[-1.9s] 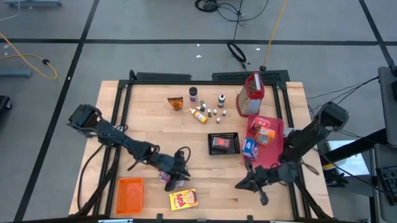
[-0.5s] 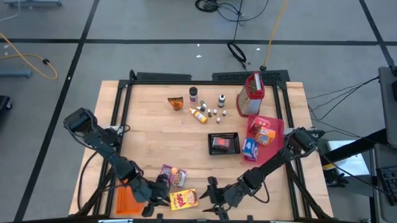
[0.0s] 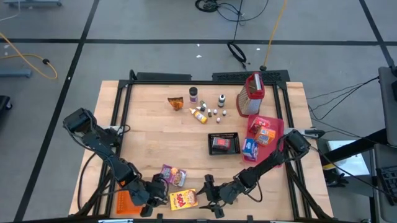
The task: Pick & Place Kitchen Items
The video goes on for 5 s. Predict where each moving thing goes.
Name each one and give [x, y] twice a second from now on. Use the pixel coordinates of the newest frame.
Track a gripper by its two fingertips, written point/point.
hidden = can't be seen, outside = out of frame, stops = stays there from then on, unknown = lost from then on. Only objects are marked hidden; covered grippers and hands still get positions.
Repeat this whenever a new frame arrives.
yellow Pops cereal box: [184, 199] [184, 199] [184, 199] [184, 199] [184, 199] [185, 200] [185, 200] [185, 201] [187, 204] [192, 195] [195, 181]
robot's left gripper: [167, 201]/[166, 205] [167, 202]/[166, 206] [169, 202]/[168, 205] [169, 202]/[168, 205] [169, 201]/[168, 205] [171, 200]/[170, 204] [172, 201]/[171, 204] [172, 201]/[171, 204] [172, 201]/[171, 204] [176, 202]/[175, 206] [184, 187]/[183, 192]
robot's right gripper: [199, 207]/[196, 195] [197, 202]/[194, 190] [194, 204]/[191, 191] [194, 199]/[193, 185] [194, 200]/[193, 185] [195, 204]/[193, 189] [196, 202]/[195, 190] [195, 198]/[195, 194] [195, 200]/[195, 196] [201, 192]/[201, 191] [213, 178]/[213, 177]

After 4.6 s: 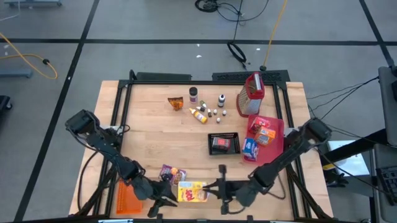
yellow Pops cereal box: [193, 192] [196, 178] [199, 163] [200, 160] [200, 160] [200, 163] [198, 162] [195, 159] [195, 160] [201, 158] [220, 157]
robot's left gripper: [178, 203]/[177, 207] [185, 183]/[184, 187] [191, 169]/[190, 173] [190, 166]/[190, 170] [191, 163]/[190, 173] [192, 159]/[191, 172] [190, 158]/[188, 172] [190, 150]/[190, 163] [190, 155]/[190, 158] [193, 153]/[193, 156] [217, 153]/[217, 156]
robot's right gripper: [203, 189]/[203, 188] [214, 175]/[214, 174] [214, 165]/[214, 164] [214, 166]/[214, 165] [214, 165]/[215, 164] [216, 167]/[216, 166] [212, 161]/[213, 161] [209, 164]/[210, 164] [210, 166]/[210, 165] [223, 161]/[224, 159] [231, 159]/[233, 156]

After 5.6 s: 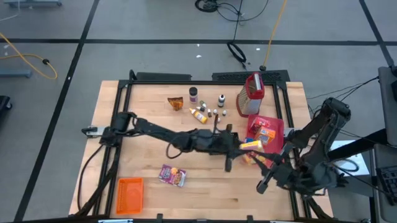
yellow Pops cereal box: [253, 152] [262, 143] [268, 143] [272, 144] [270, 149] [269, 151] [273, 152] [272, 147] stops
robot's left gripper: [251, 147]/[251, 151] [263, 138]/[263, 141] [270, 139]/[270, 142] [272, 140]/[272, 143] [269, 146]/[269, 149] [267, 147]/[267, 150] [267, 145]/[267, 153] [267, 144]/[268, 154] [258, 141]/[257, 151] [247, 142]/[246, 151] [238, 139]/[236, 148]

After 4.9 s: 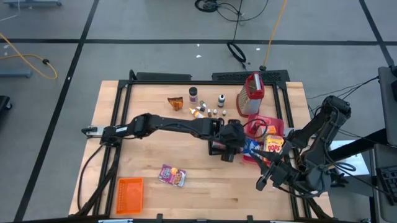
yellow squeeze bottle: [199, 116] [199, 116] hidden [199, 116] [199, 116] [200, 116] [200, 116] [193, 124] [181, 135] hidden hidden
robot's left gripper: [241, 139]/[240, 148] [230, 134]/[229, 143] [209, 117]/[210, 125] [193, 107]/[194, 115] [192, 107]/[192, 115] [194, 111]/[193, 118] [192, 115]/[192, 118] [189, 116]/[189, 119] [173, 131]/[173, 135] [141, 156]/[142, 160] [127, 174]/[129, 177]
robot's right gripper: [250, 152]/[252, 149] [250, 152]/[251, 150] [247, 151]/[249, 149] [240, 142]/[242, 140] [235, 144]/[237, 142] [235, 144]/[237, 142] [235, 144]/[237, 142] [235, 145]/[237, 142] [235, 145]/[237, 142] [232, 150]/[234, 147] [232, 148]/[233, 146]

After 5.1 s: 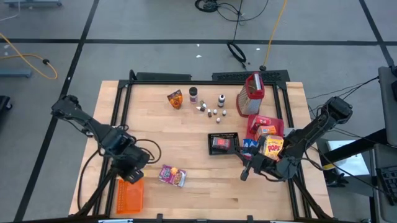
yellow squeeze bottle: hidden [116, 185] [118, 184] [122, 183] [124, 182] [125, 182] [126, 183] stops
robot's left gripper: [119, 177]/[122, 180] [108, 184]/[112, 187] [111, 186]/[113, 190] [114, 185]/[116, 189] [115, 181]/[118, 187] [116, 180]/[121, 187] [117, 179]/[121, 187] [119, 176]/[124, 183] [136, 160]/[140, 166] [167, 143]/[171, 149] [197, 118]/[200, 124]

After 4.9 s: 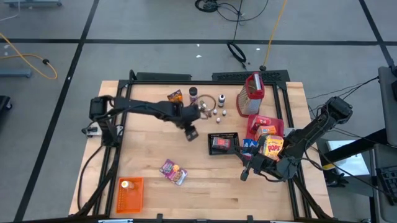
robot's left gripper: [190, 125]/[194, 130] [210, 110]/[212, 116] [216, 113]/[218, 119] [217, 114]/[219, 120] [218, 115]/[220, 121] [218, 116]/[220, 122] [219, 117]/[221, 123] [220, 121]/[220, 121] [218, 121]/[218, 122] [212, 124]/[212, 124] [191, 142]/[191, 142]

